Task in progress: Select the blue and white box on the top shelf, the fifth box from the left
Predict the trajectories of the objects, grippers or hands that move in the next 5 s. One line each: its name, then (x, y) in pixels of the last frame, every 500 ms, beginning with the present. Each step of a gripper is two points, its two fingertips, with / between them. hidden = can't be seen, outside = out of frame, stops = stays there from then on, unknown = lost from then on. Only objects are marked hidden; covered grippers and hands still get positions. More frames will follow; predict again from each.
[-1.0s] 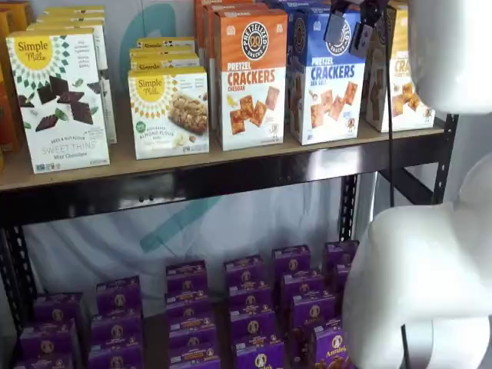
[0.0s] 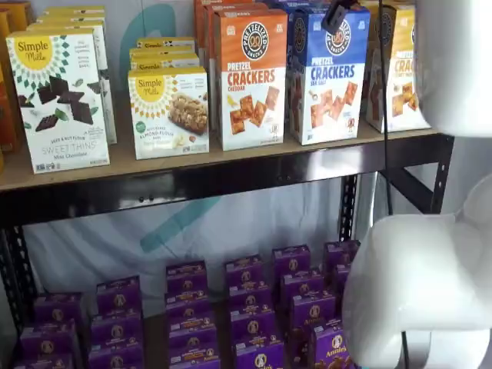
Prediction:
blue and white pretzel crackers box: (329, 75) (329, 75) (329, 75) (329, 75) (329, 75) (330, 75) (331, 75) (331, 75) (332, 74) (341, 73) (354, 79)
robot gripper: (330, 30)/(322, 9) (328, 22)/(321, 3) (331, 25)/(323, 8) (332, 38)/(324, 21) (336, 46)/(326, 29) (337, 49)/(328, 32) (336, 51)/(328, 35) (334, 53)/(327, 38) (336, 50)/(329, 37) (348, 47)/(339, 34) (363, 52)/(353, 38)

